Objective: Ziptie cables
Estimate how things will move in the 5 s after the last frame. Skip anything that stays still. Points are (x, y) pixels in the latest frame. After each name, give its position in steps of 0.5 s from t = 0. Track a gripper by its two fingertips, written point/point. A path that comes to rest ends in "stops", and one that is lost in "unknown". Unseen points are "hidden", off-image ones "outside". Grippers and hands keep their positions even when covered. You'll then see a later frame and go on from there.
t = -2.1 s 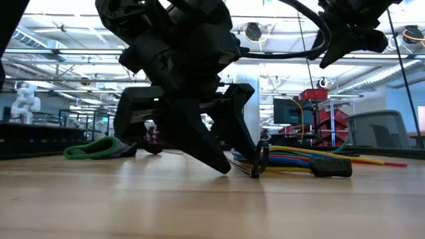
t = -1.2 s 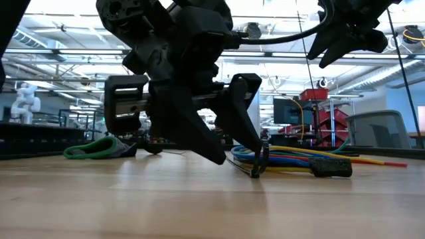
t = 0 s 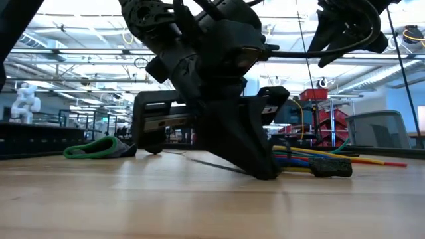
black zip tie: (251, 167) (201, 154) (211, 169) stops
multicolored cable bundle: (305, 161) (305, 161) (305, 161) (305, 161) (305, 161) (305, 161) (305, 161) (305, 161) (306, 161) (306, 160) (296, 156)
robot's left gripper: (267, 194)/(264, 195) (256, 147)/(256, 147) (195, 134)/(195, 134) (167, 150)/(167, 150) (143, 102)/(143, 102) (127, 85)/(127, 85) (124, 88)/(124, 88) (121, 91)/(121, 91) (124, 91)/(124, 91) stops
robot's right gripper: (307, 57)/(319, 66) (314, 59)/(323, 67) (359, 72)/(364, 84) (301, 120)/(308, 134) (242, 138)/(254, 144) (238, 162)/(257, 164) (235, 160)/(261, 166) (233, 171)/(261, 178) (240, 184)/(260, 185) (254, 193)/(269, 193) (254, 187)/(256, 187)

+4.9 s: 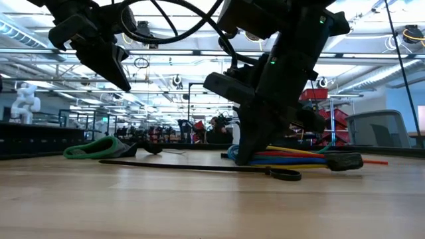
multicolored cable bundle: (301, 158) (279, 147) (254, 138) (254, 146) (250, 152) (246, 158) stops
robot's left gripper: (126, 90)/(126, 90) (128, 90)/(128, 90) (127, 91)/(127, 91) (126, 91)/(126, 91) (126, 91)/(126, 91) (126, 91)/(126, 91) (126, 91)/(126, 91) (126, 91)/(126, 91) (152, 86)/(152, 86) (187, 46)/(182, 40) (161, 96)/(149, 90)
robot's right gripper: (255, 192)/(257, 192) (216, 148)/(216, 148) (186, 127)/(187, 127) (189, 139)/(189, 139) (183, 141)/(183, 141) (180, 139)/(187, 145) (171, 128)/(183, 138) (200, 112)/(217, 122) (315, 68)/(323, 69) (371, 66)/(377, 93) (299, 126)/(312, 151)

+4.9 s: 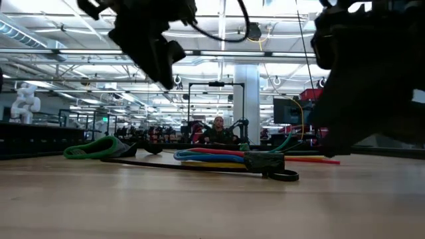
black zip tie: (210, 169) (210, 169) (210, 169) (210, 169) (210, 169) (211, 169) (209, 169) (186, 169) (173, 169) stops
robot's left gripper: (166, 88)/(155, 81) (153, 103)/(140, 97) (198, 111)/(187, 108) (211, 143)/(191, 148) (223, 152)/(205, 158) (228, 169)/(212, 177) (229, 169)/(213, 178) (226, 166)/(210, 174) (206, 123)/(197, 124) (144, 130)/(143, 130) (169, 134)/(151, 128)
robot's right gripper: (307, 124)/(321, 150) (297, 125)/(308, 146) (304, 155)/(313, 162) (332, 153)/(334, 162) (309, 140)/(317, 153) (291, 146)/(298, 154) (284, 175)/(292, 180) (283, 204)/(285, 204) (299, 183)/(299, 183) (351, 165)/(351, 165) (371, 165)/(371, 163)

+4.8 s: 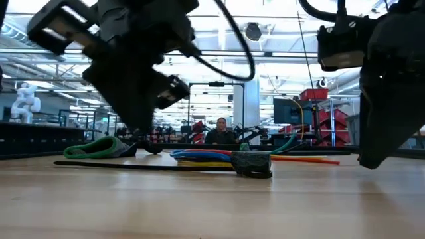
black zip tie: (173, 169) (173, 169) (173, 169) (153, 167) (114, 168) (93, 170) (93, 170) (93, 170) (92, 161) (90, 147) (50, 54)
multicolored cable bundle: (242, 158) (242, 158) (242, 158) (240, 158) (237, 157) (235, 157) (235, 157) (235, 157) (234, 156) (231, 154) (223, 155)
robot's left gripper: (144, 135)/(134, 132) (167, 163)/(150, 162) (159, 210)/(148, 221) (158, 214)/(157, 214) (121, 116)/(121, 116) (115, 77)/(115, 77) (103, 158)/(100, 150) (96, 198)/(100, 206) (118, 215)/(118, 216) (119, 154)/(119, 154) (53, 58)/(53, 58)
robot's right gripper: (363, 163)/(364, 163) (388, 167)/(385, 164) (393, 166)/(390, 162) (394, 166)/(391, 162) (365, 124)/(365, 124) (359, 112)/(360, 112) (356, 113)/(357, 112) (357, 113)/(357, 110) (360, 113)/(360, 110) (361, 113)/(363, 110) (364, 111)/(365, 108)

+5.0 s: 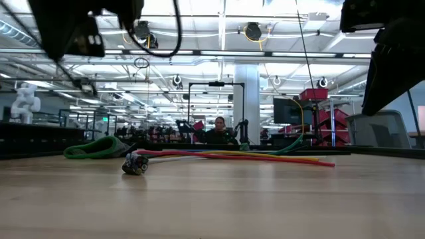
black zip tie: (50, 54) (98, 39) (65, 26) hidden hidden hidden hidden hidden (65, 155) stops
multicolored cable bundle: (223, 155) (223, 155) (223, 155) (223, 155) (223, 155) (223, 155) (223, 155) (223, 155) (223, 155) (241, 151) (261, 127)
robot's left gripper: (53, 58)/(53, 58) (106, 45)/(106, 45) (63, 20)/(63, 20) outside outside outside outside outside outside outside outside
robot's right gripper: (364, 111)/(365, 108) (265, 103)/(274, 113) (206, 106)/(215, 118) (128, 126)/(144, 137) (142, 126)/(160, 130) (110, 120)/(129, 125) (119, 126)/(148, 129) (125, 154)/(166, 156) (112, 167)/(155, 173) (167, 200)/(170, 200) (220, 47)/(221, 48)

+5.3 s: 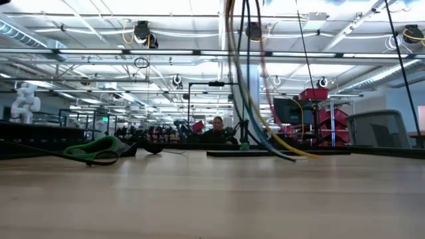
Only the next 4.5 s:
black zip tie: (65, 155) (65, 155) (65, 155) (66, 156) (68, 153) (75, 139) (97, 98) (123, 51) (145, 20) (163, 17)
multicolored cable bundle: (252, 76) (250, 84) (291, 79) (280, 78) (270, 77) (268, 77) (255, 82) (240, 88) (231, 93) (232, 93)
robot's left gripper: outside (19, 54)/(16, 52) (36, 122)/(5, 113) (35, 165)/(5, 172) (12, 192)/(9, 193) (55, 147)/(55, 147) (102, 84)/(102, 84) (146, 57)/(146, 57) (171, 46)/(171, 46) (180, 29)/(180, 29)
robot's right gripper: outside outside outside/(285, 1) outside outside outside (262, 28)/(263, 29) (229, 15)/(230, 17) (219, 13)/(219, 15) (219, 15)/(219, 16)

